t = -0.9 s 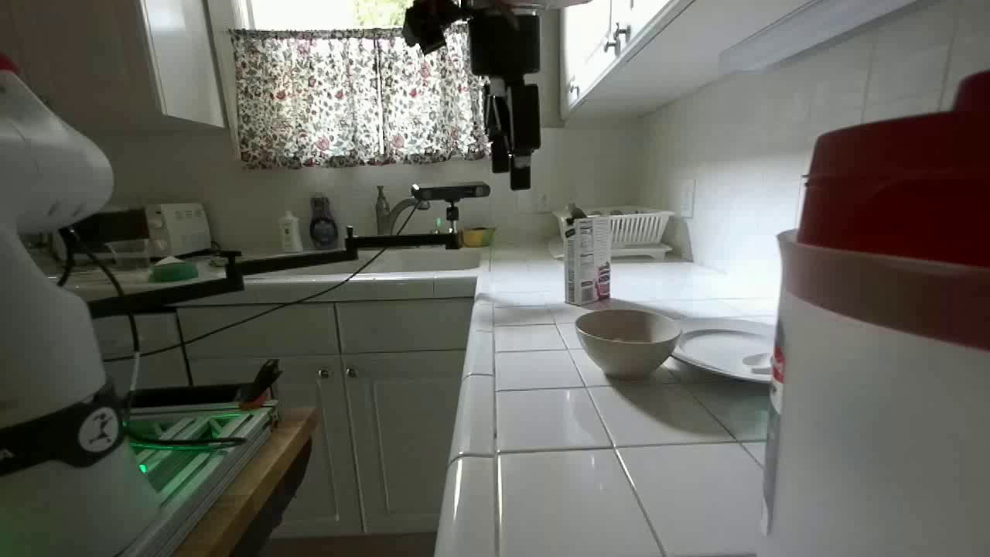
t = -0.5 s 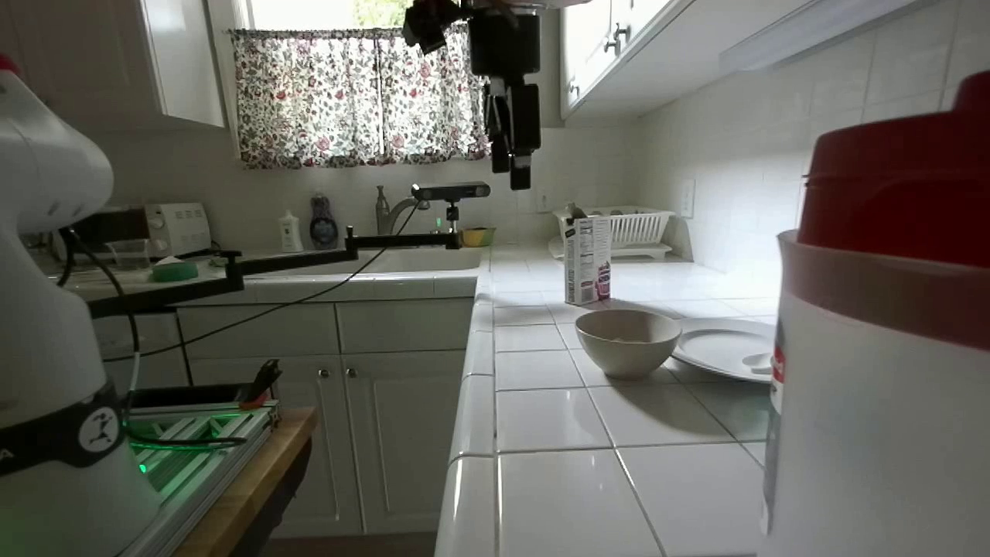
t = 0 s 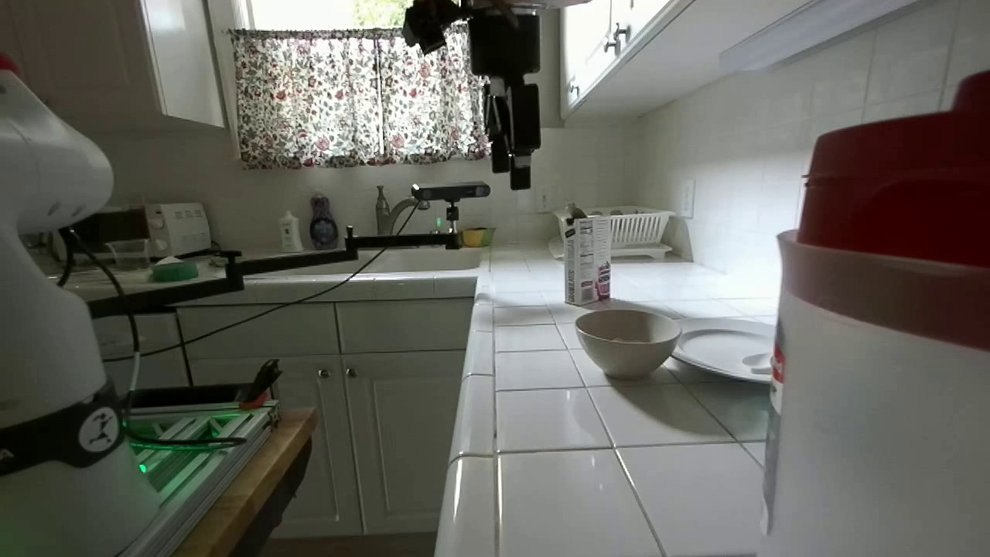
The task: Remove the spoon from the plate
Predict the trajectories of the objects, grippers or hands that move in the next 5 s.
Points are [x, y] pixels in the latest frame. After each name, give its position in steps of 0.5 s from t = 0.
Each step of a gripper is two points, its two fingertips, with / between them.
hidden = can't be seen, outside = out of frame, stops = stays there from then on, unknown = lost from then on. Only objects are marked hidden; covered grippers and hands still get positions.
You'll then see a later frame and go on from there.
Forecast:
gripper: [522, 188]/[503, 174] [566, 201]/[543, 185] [707, 256]/[652, 241] [844, 284]/[752, 279] [842, 281]/[751, 276] [800, 278]/[722, 275] [827, 304]/[744, 302] [846, 323]/[761, 320] [839, 336]/[764, 332] [823, 348]/[762, 343] [811, 352]/[778, 349]

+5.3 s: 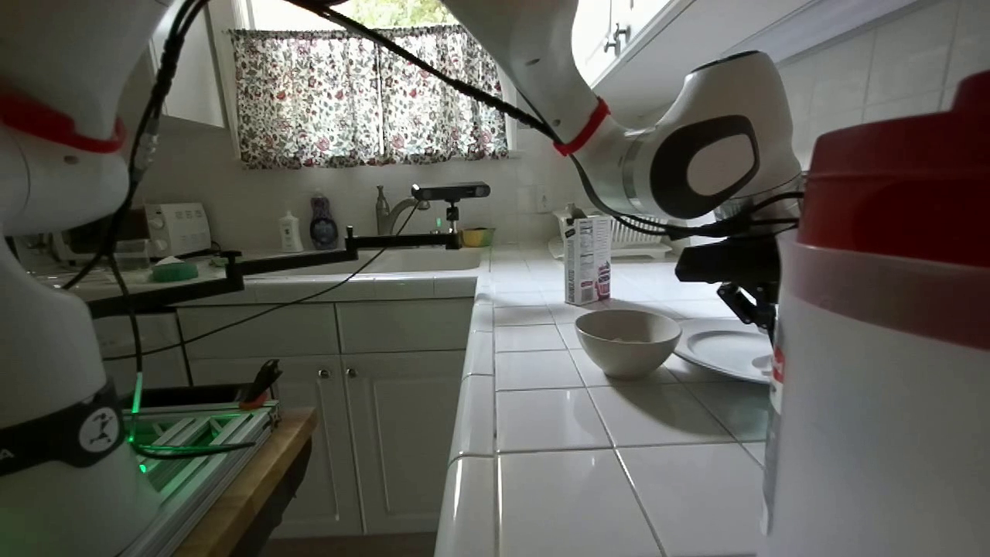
gripper: [809, 352]/[782, 350] [794, 346]/[785, 345] [833, 293]/[823, 293] [863, 299]/[851, 299] [893, 351]/[879, 350] [878, 345]/[865, 344] [860, 344]/[847, 343] [912, 336]/[843, 338] [871, 253]/[776, 273] [788, 194]/[703, 217] [773, 210]/[679, 226]

